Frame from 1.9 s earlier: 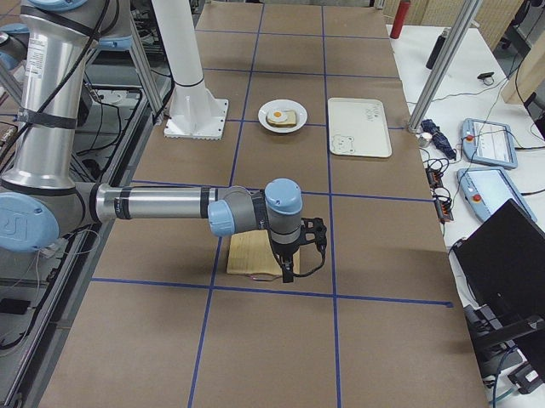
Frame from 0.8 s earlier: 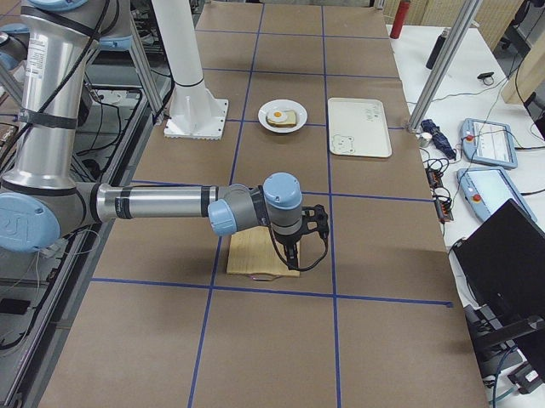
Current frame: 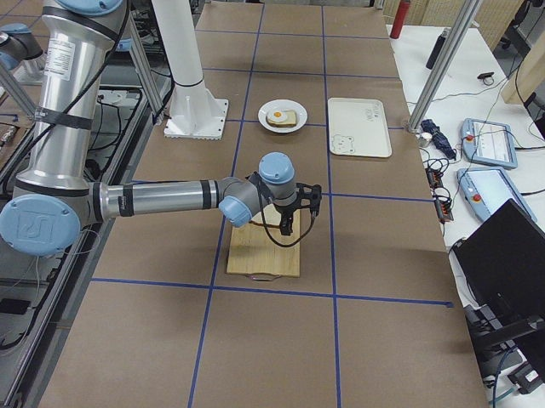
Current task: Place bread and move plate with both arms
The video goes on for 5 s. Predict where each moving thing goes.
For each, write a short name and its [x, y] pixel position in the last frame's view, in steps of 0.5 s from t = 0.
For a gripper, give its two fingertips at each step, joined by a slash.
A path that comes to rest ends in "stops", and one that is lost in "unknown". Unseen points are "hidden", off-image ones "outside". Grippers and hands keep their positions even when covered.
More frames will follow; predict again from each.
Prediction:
robot's right gripper: [292, 205]/[288, 229] [279, 204]/[274, 225] [269, 216]/[267, 229] [268, 220]/[266, 231] [266, 223]/[266, 227] [266, 221]/[266, 223] [274, 211]/[274, 212] [282, 194]/[282, 195] [298, 172]/[298, 172] [308, 127]/[308, 128] [291, 109]/[291, 109]

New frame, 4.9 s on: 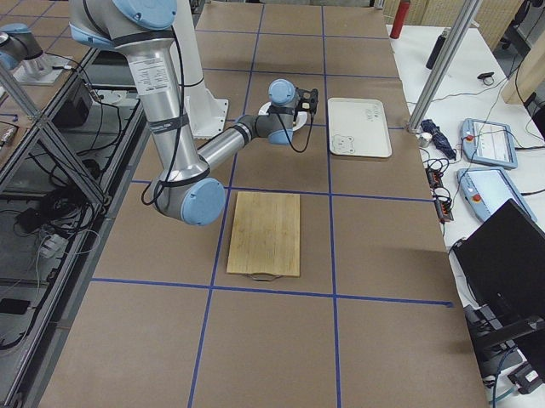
robot's left gripper: outside outside outside outside outside outside [313, 22]/[308, 22] [304, 57]/[301, 57] [288, 90]/[286, 89] [276, 103]/[274, 102] [275, 103]/[273, 103]
robot's right gripper: [296, 110]/[296, 110] [284, 114]/[284, 114] [280, 122]/[280, 122] [297, 116]/[296, 129] [329, 131]/[326, 151] [336, 192]/[340, 213] [307, 264]/[313, 292] [290, 282]/[295, 313] stops

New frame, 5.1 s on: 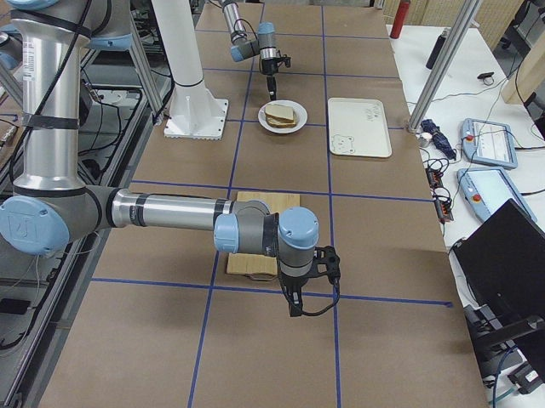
plain bread slice: [279, 112] [279, 112] [279, 112] [279, 112] [279, 113] [279, 114] [281, 114] [288, 110] [302, 105] [320, 99] [338, 101]
round white plate: [283, 116] [283, 117] [283, 117] [283, 117] [283, 118] [283, 120] [284, 120] [292, 116] [305, 111] [323, 104] [340, 106]
bread slice with fried egg: [281, 119] [281, 120] [281, 120] [281, 120] [281, 121] [281, 122] [282, 123] [291, 119] [304, 114] [323, 107] [340, 108]
robot's left gripper: [275, 104]/[273, 103] [276, 105]/[275, 105] [279, 104]/[279, 103] [280, 106]/[280, 106] [280, 110]/[281, 110] [280, 110]/[280, 110] [280, 108]/[281, 108] [284, 106]/[284, 106] [296, 100]/[297, 99] [318, 94]/[318, 93] [340, 95]/[340, 95]

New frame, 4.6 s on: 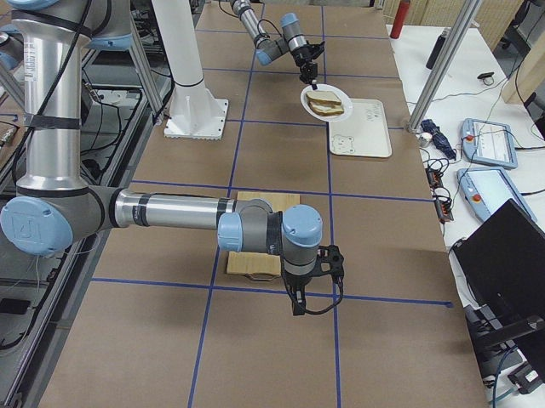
plain bread slice: [324, 98] [341, 102] [358, 106] [363, 111] [356, 117] [354, 119] stops
round white plate: [326, 103] [343, 107] [360, 110] [365, 116] [359, 122] [357, 124] stops
bread slice with fried egg: [326, 105] [343, 109] [360, 113] [365, 118] [359, 125] [357, 126] stops
robot's left gripper: [322, 94]/[322, 93] [343, 96]/[343, 96] [353, 102]/[353, 102] [349, 108]/[350, 108] [344, 113]/[345, 113] [337, 115]/[342, 112] [327, 107]/[336, 102] [317, 93]/[321, 94] [319, 62]/[314, 71] [326, 22]/[317, 33] [320, 0]/[314, 8]

